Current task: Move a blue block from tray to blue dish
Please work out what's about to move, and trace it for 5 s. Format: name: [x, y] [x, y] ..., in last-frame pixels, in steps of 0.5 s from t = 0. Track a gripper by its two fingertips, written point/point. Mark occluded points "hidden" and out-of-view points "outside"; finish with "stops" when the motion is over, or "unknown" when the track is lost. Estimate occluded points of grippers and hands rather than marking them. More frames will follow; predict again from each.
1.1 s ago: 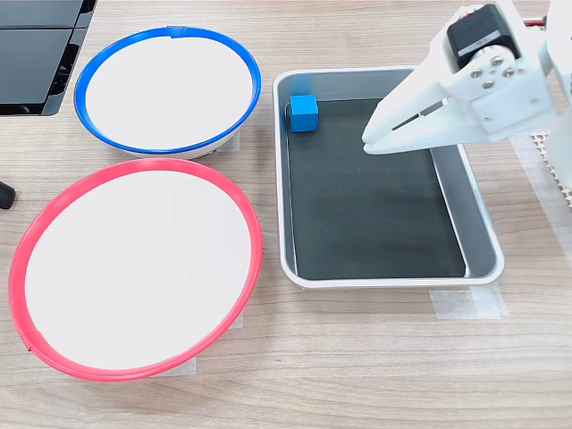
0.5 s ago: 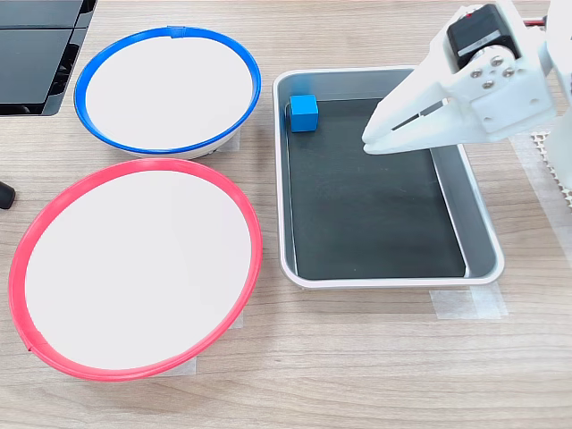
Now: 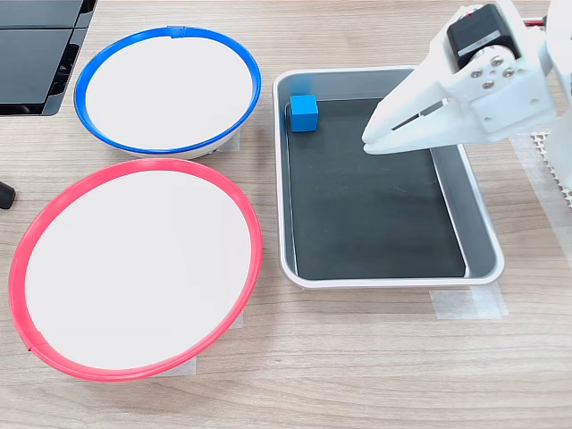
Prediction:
blue block: [304, 113] [304, 113] [304, 113] [304, 113] [304, 113] [304, 114] [301, 108] [337, 176] [194, 98] [178, 111] [173, 114]
white gripper: [365, 149]/[363, 139] [353, 101]/[353, 92] [341, 53]/[342, 44] [292, 117]/[293, 80] [304, 134]/[301, 96] [307, 127]/[303, 90] [295, 123]/[294, 100] [324, 193]/[328, 167] [171, 85]/[190, 81] [209, 95]/[211, 93] [314, 132]/[312, 121]

